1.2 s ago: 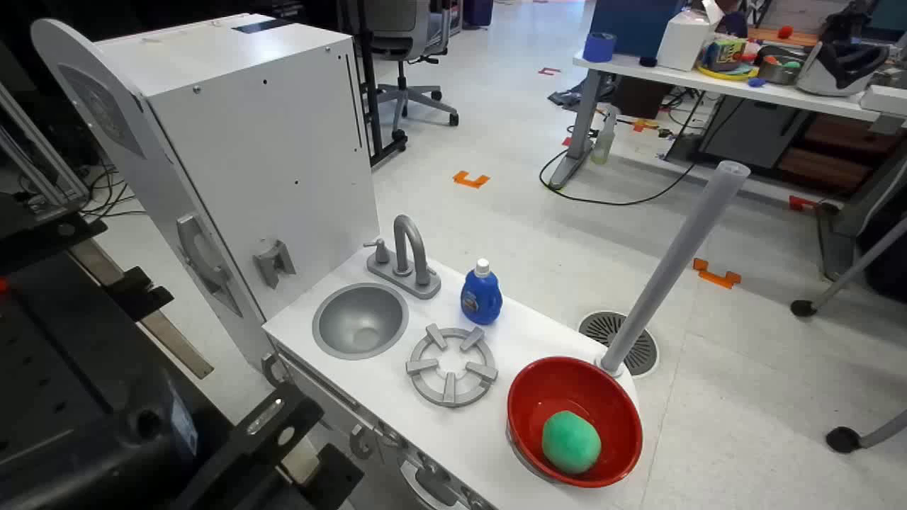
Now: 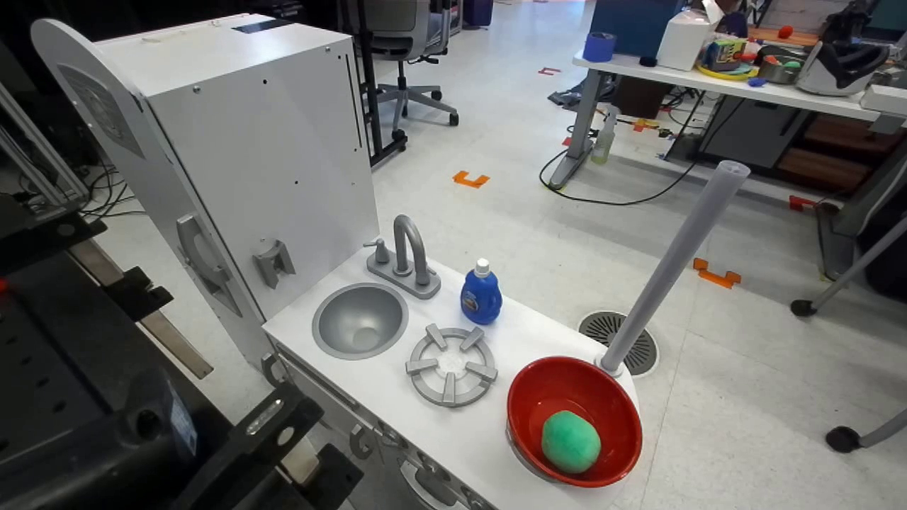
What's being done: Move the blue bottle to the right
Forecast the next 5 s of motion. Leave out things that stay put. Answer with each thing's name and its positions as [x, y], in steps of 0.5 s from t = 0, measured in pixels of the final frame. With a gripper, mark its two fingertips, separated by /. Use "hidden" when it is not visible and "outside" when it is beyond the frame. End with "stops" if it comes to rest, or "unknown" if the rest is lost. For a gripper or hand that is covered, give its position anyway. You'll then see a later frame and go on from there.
gripper: outside [496, 76]/[434, 83] [530, 173]/[477, 165] [524, 220]/[478, 207] [510, 261]/[466, 246] [499, 277]/[453, 262] [494, 281]/[447, 265] [494, 281]/[447, 265] [479, 295]/[436, 276] [488, 300]/[451, 272] [489, 302]/[453, 273]

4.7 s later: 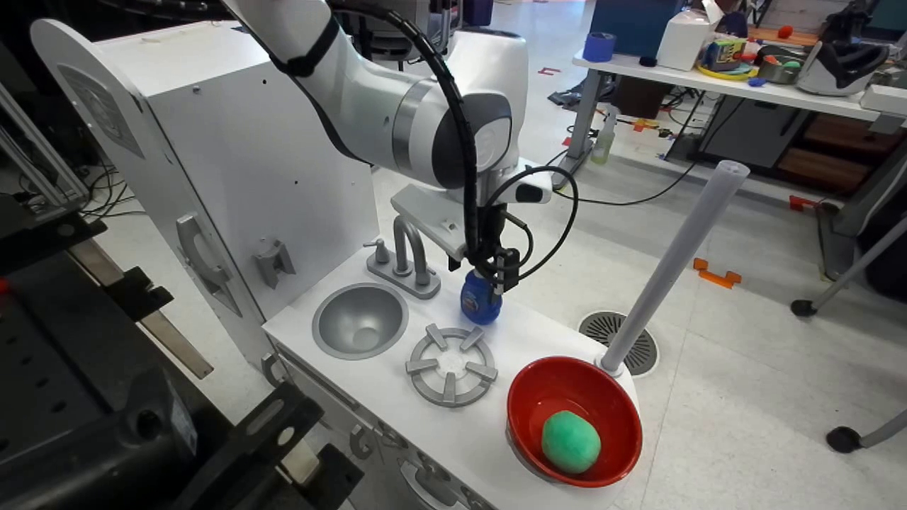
blue bottle with white cap: [480, 295] [480, 295] [480, 295] [482, 293] [484, 293] [498, 300] [512, 309] [525, 317] [538, 326] [541, 335] [545, 342]
gripper: [491, 301]/[455, 272] [492, 298]/[456, 270] [503, 295]/[468, 268] [498, 292]/[470, 269] [495, 282]/[476, 266] [507, 283]/[491, 268] [532, 297]/[517, 279] [550, 310]/[536, 291] [553, 314]/[538, 295] [551, 320]/[538, 300] [549, 347]/[531, 315]

